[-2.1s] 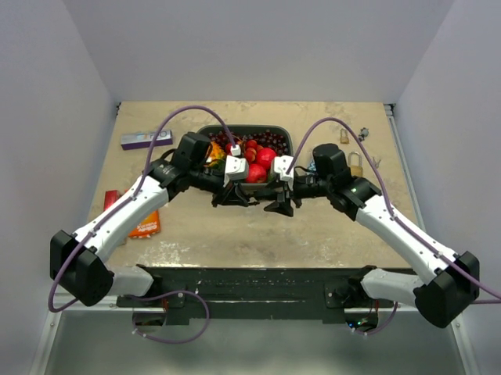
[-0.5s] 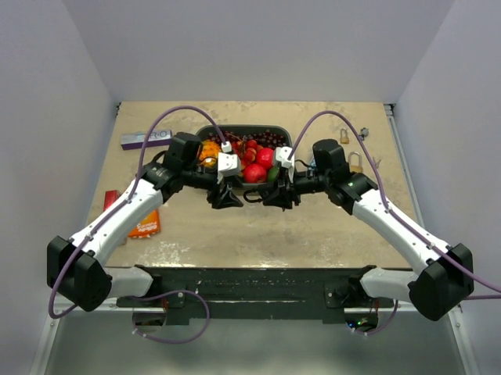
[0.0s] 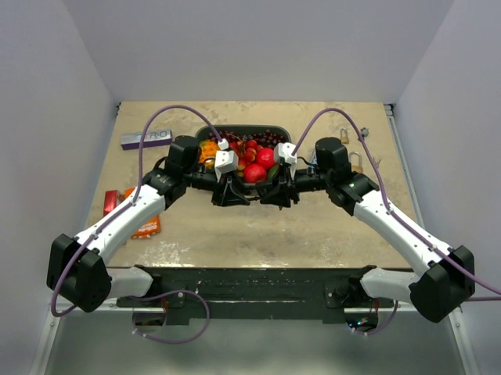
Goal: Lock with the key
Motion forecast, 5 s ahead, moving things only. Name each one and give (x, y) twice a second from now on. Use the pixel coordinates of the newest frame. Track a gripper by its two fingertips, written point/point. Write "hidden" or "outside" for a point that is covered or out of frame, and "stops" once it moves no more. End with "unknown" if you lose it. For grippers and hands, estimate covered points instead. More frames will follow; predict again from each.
black padlock: (256, 195) (256, 193) (257, 191) (257, 189) (257, 185) (259, 184) (258, 188) (262, 193) (261, 199) (257, 199) (252, 204)
bunch of black-headed keys: (280, 201) (281, 200) (282, 199) (282, 197) hidden hidden hidden (282, 199) (281, 203) (289, 201) (314, 216)
robot's left gripper: (250, 194)/(250, 202) (252, 194)/(252, 196) (254, 194)/(254, 195) (255, 192)/(255, 194) (258, 187)/(258, 189) (262, 184)/(262, 186) (257, 190)/(257, 192) (251, 197)/(251, 199) (250, 201)/(250, 203) (249, 201)/(249, 203) (243, 205)/(243, 207)
robot's right gripper: (260, 200)/(261, 191) (259, 198)/(260, 189) (260, 196)/(260, 187) (258, 197)/(258, 188) (257, 193)/(257, 185) (257, 191)/(258, 183) (263, 197)/(263, 185) (278, 209)/(279, 191) (278, 200)/(278, 192) (286, 194)/(286, 194) (319, 208)/(319, 208)

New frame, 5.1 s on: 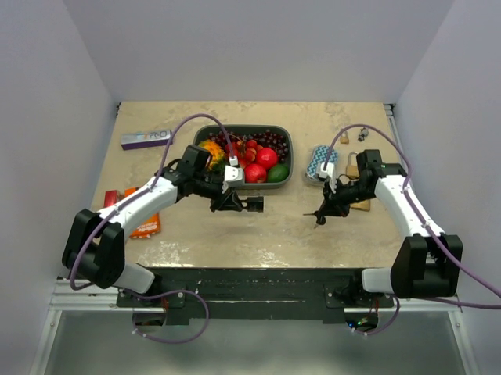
black padlock: (251, 205) (252, 210) (262, 212) (276, 212) (276, 213) (276, 214) (281, 220) stops
robot's left gripper: (242, 207)/(242, 208) (242, 213)/(242, 215) (255, 213)/(256, 215) (269, 218)/(269, 218) (272, 218)/(272, 219) (268, 217)/(270, 219) (233, 172)/(245, 178) (214, 160)/(233, 167) (212, 172)/(230, 179) (204, 141)/(222, 152) (190, 158)/(209, 165)
robot's right gripper: (318, 213)/(318, 213) (315, 217)/(315, 216) (312, 213)/(318, 190) (284, 225)/(285, 196) (276, 224)/(275, 204) (276, 222)/(277, 206) (276, 222)/(286, 212) (277, 215)/(291, 214) (271, 211)/(292, 211) (293, 153)/(319, 156) (339, 148)/(364, 151)

